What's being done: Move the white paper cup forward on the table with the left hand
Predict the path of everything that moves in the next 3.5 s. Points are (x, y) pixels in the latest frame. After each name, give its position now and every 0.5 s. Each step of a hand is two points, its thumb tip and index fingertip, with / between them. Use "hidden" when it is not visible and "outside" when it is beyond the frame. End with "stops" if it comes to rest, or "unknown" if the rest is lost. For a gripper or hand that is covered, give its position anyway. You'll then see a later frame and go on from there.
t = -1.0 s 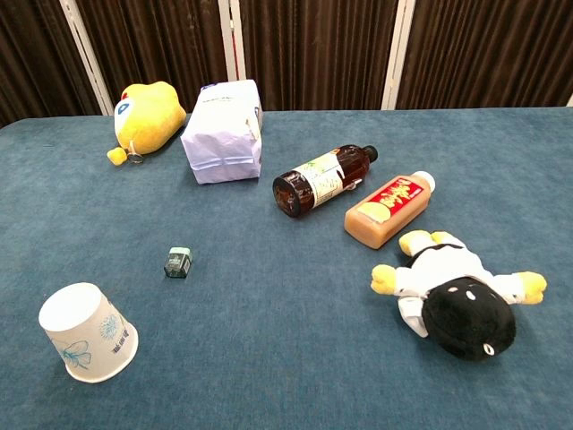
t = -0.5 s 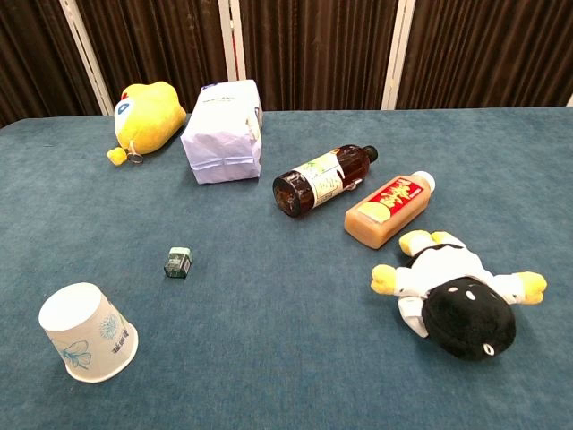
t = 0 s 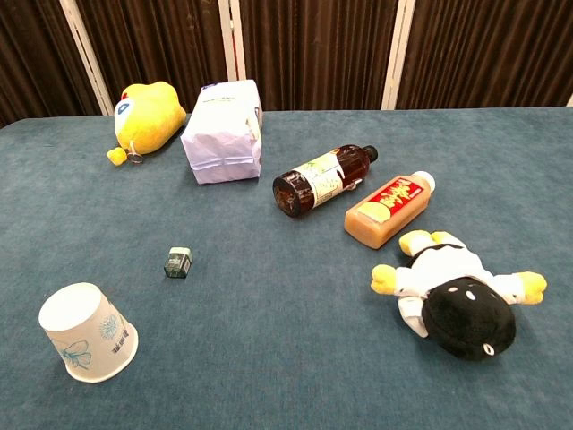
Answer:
white paper cup: (89, 332) (91, 331) (100, 323) (122, 296) (159, 255) (174, 241) (181, 245) (181, 245)
left robot hand: outside (26, 318)/(81, 222) (74, 335)/(122, 261) (103, 305)/(131, 251) (145, 262)/(165, 212) (163, 247)/(177, 200) (141, 260)/(178, 170) (0, 211)/(36, 122)

